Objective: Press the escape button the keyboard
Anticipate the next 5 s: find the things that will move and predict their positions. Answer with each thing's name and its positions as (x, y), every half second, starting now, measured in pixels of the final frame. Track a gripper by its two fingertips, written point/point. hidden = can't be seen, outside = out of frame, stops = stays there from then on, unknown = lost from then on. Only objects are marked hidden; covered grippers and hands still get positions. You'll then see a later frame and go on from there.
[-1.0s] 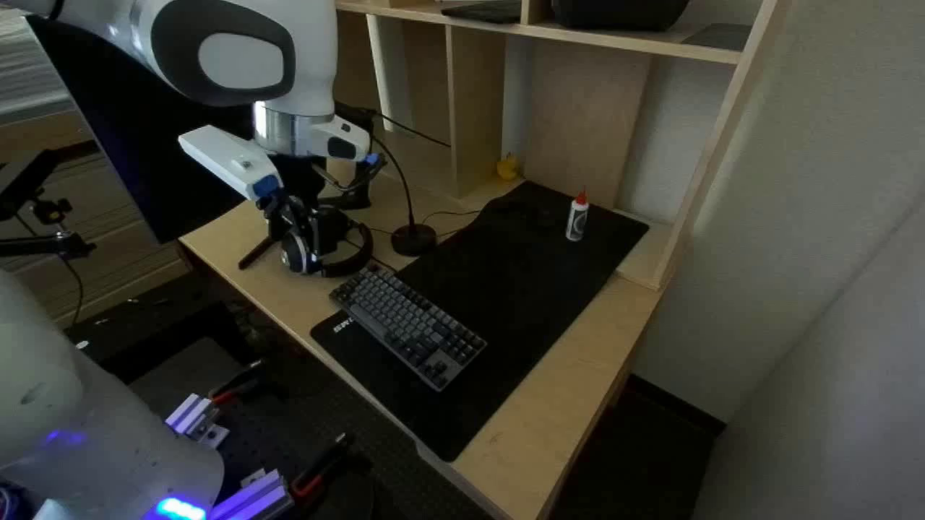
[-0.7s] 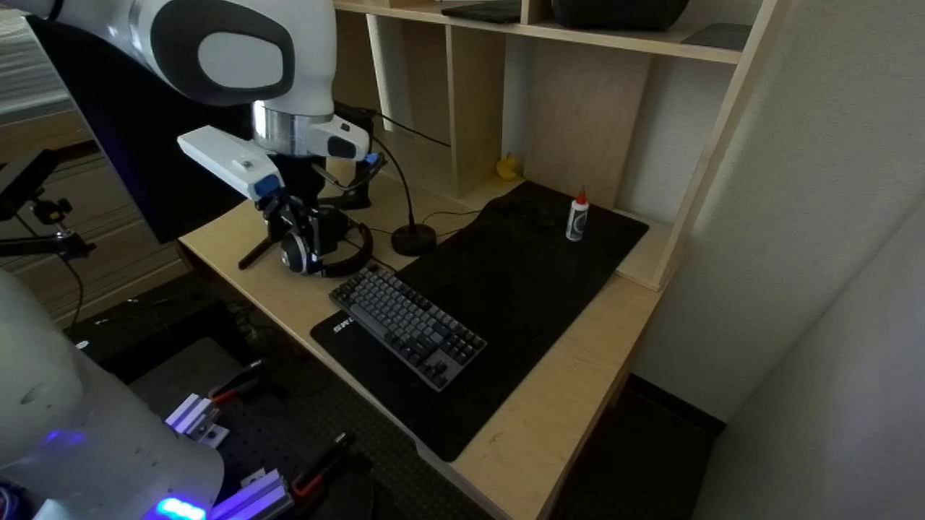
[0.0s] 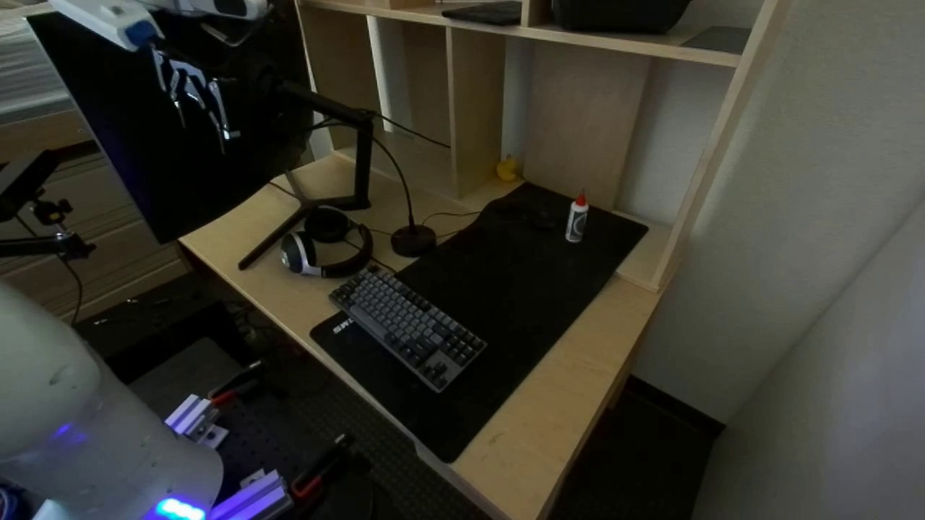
gripper: (234, 150)/(197, 127) (236, 151)/(199, 128) (260, 165)/(232, 140) (294, 185)/(276, 157) (300, 192)/(296, 161) (308, 191)/(312, 159) (329, 207)/(345, 178) (343, 211)/(363, 182) (350, 235)/(371, 210) (359, 242)/(381, 219) (361, 254)/(384, 232)

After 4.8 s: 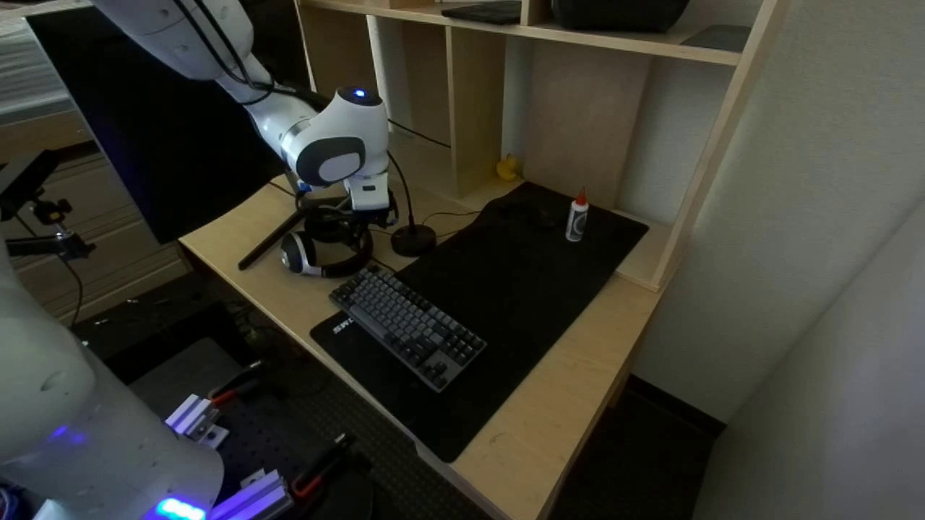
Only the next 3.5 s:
gripper: (359, 250)/(381, 227) (362, 255)/(385, 233) (367, 263)/(391, 241) (377, 262)/(402, 241) (380, 264)/(405, 243) (379, 263)/(405, 242) (379, 264)/(404, 243) (369, 253)/(394, 231)

